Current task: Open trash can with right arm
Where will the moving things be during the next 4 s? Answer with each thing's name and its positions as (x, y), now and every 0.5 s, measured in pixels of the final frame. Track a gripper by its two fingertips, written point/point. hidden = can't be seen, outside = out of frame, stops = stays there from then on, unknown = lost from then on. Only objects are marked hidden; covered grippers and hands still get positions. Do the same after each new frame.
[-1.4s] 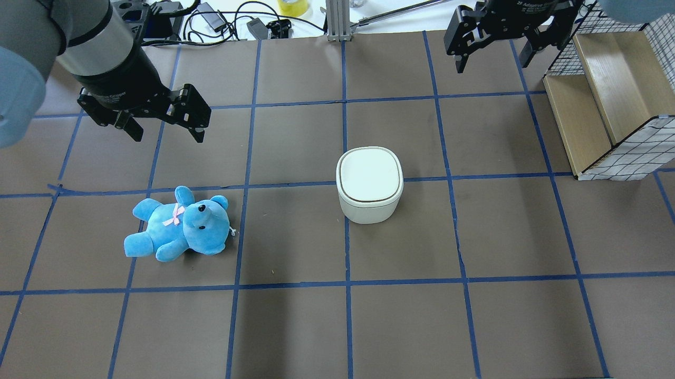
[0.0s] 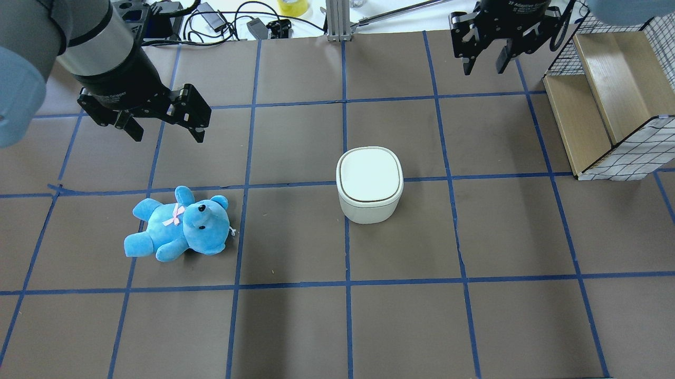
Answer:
robot's right gripper: (464, 70)/(501, 68) (427, 94)/(427, 94) (389, 138)/(389, 138) (388, 163)/(388, 163) (388, 172)/(388, 172) (389, 173)/(389, 173) (402, 145)/(402, 145) (435, 91)/(468, 90) (446, 71)/(503, 69)

